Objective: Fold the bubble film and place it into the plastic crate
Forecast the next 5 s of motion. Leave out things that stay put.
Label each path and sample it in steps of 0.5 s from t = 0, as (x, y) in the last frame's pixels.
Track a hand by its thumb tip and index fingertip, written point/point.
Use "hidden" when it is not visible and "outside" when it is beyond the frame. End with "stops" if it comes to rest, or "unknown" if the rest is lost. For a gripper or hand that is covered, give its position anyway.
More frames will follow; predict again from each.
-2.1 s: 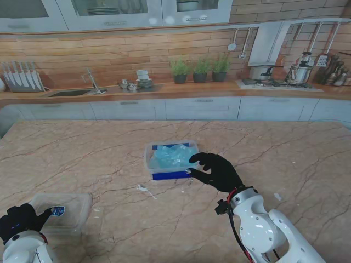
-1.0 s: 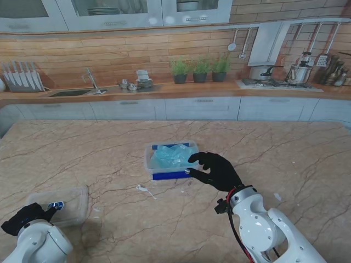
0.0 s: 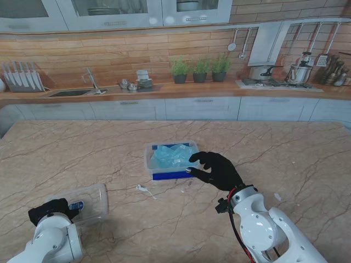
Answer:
clear plastic lid with blue label: (76, 207) (87, 210) (97, 210) (97, 210) (100, 210) (111, 209) (125, 210) (144, 212) (156, 212) (164, 211) (173, 208)
left robot hand: (78, 211)/(65, 201) (90, 218)/(76, 204) (90, 216)/(73, 204) (78, 209)/(58, 199) (81, 211)/(61, 203) (95, 207)/(78, 199) (110, 207)/(95, 197) (127, 209)/(113, 196) (138, 207)/(124, 195) (146, 204)/(132, 193) (155, 199)/(141, 189)
right robot hand: (186, 170)/(190, 161) (187, 170)/(190, 161) (188, 170)/(191, 161) (187, 170)/(191, 161) (190, 169)/(193, 162) (193, 170)/(195, 164) (194, 185)/(201, 182) (188, 197)/(199, 194) (185, 200)/(198, 196) (185, 202)/(198, 197) (189, 199)/(204, 195)

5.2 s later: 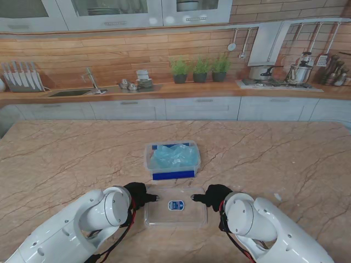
left robot hand: (159, 198)/(144, 187) (162, 197)/(146, 186) (159, 198)/(144, 187) (159, 191)/(144, 184) (159, 185)/(145, 181) (160, 186)/(146, 182) (160, 187)/(146, 184) stops
right robot hand: (191, 197)/(206, 193) (194, 192)/(209, 189) (197, 187)/(211, 185) (198, 187)/(212, 184) (199, 186)/(213, 182) (196, 187)/(210, 183) (193, 188)/(208, 185) (191, 190)/(206, 187) stops

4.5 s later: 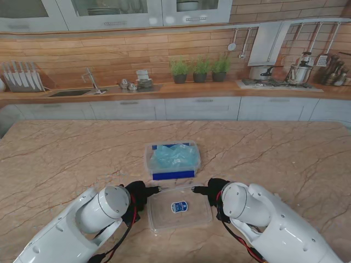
clear plastic lid with blue label: (179, 208) (180, 209) (179, 205) (180, 202) (178, 183) (176, 163) (174, 154) (172, 151) (172, 151) stops
left robot hand: (161, 188)/(145, 189) (161, 189)/(145, 190) (160, 182)/(144, 184) (160, 176)/(145, 180) (158, 158)/(143, 163) (156, 138)/(142, 145) (155, 129)/(141, 136) (154, 127)/(140, 134) (154, 130)/(141, 135) (154, 133)/(141, 138) (152, 137)/(141, 142)
right robot hand: (192, 189)/(208, 188) (193, 188)/(209, 187) (193, 186)/(209, 185) (194, 184)/(211, 183) (192, 164)/(208, 164) (190, 144)/(205, 145) (187, 135)/(202, 137) (185, 133)/(199, 136) (185, 134)/(199, 138) (186, 135)/(199, 140) (187, 138)/(199, 146)

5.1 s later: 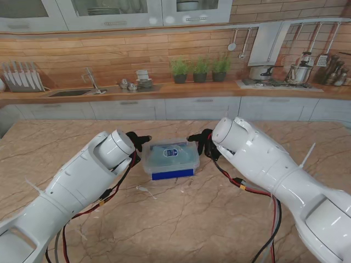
clear plastic lid with blue label: (171, 155) (171, 155) (171, 155) (171, 155) (168, 157) (166, 161) (170, 166) (172, 169) stops
clear plastic crate with blue latches: (171, 159) (171, 159) (171, 159) (171, 159) (169, 161) (166, 165) (171, 170) (173, 172) stops
blue bubble film: (172, 156) (172, 156) (172, 156) (172, 156) (170, 158) (169, 163) (172, 169) (173, 172) (175, 173) stops
left robot hand: (151, 138)/(140, 144) (148, 139)/(137, 145) (145, 146)/(135, 154) (149, 162)/(141, 173) (157, 172)/(152, 185) (161, 172)/(156, 185) (161, 171)/(152, 183) (163, 173)/(152, 186) (164, 175)/(154, 189) (166, 176)/(156, 190) (167, 178)/(158, 191)
right robot hand: (187, 139)/(199, 148) (192, 134)/(202, 145) (191, 130)/(198, 139) (183, 130)/(188, 135) (178, 137)/(183, 141) (178, 148)/(185, 151) (182, 164)/(193, 171) (190, 163)/(200, 171) (185, 159)/(196, 166) (180, 154)/(192, 162) (180, 153)/(193, 159)

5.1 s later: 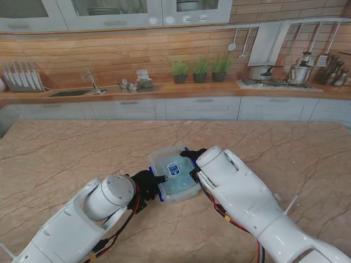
left robot hand: (168, 178)/(158, 191) (168, 176)/(158, 188) (168, 174)/(158, 186) (161, 168)/(152, 176) (161, 161)/(151, 172) (161, 157)/(154, 171) (159, 157)/(152, 171) (158, 159)/(150, 171) (158, 162)/(150, 173) (161, 166)/(151, 174) (164, 165)/(150, 164)

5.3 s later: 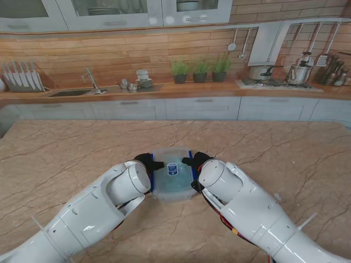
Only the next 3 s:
clear plastic lid with blue label: (172, 171) (171, 168) (168, 165) stops
blue bubble film: (173, 173) (172, 170) (169, 167) stops
left robot hand: (165, 164)/(150, 159) (163, 161)/(150, 156) (161, 158)/(145, 155) (146, 155)/(130, 153) (142, 161)/(135, 150) (142, 179)/(139, 149) (135, 182)/(134, 148)
right robot hand: (182, 160)/(195, 157) (180, 157)/(193, 155) (180, 153)/(194, 155) (202, 145)/(217, 148) (205, 152)/(215, 148) (194, 181)/(195, 151) (197, 183)/(194, 149)

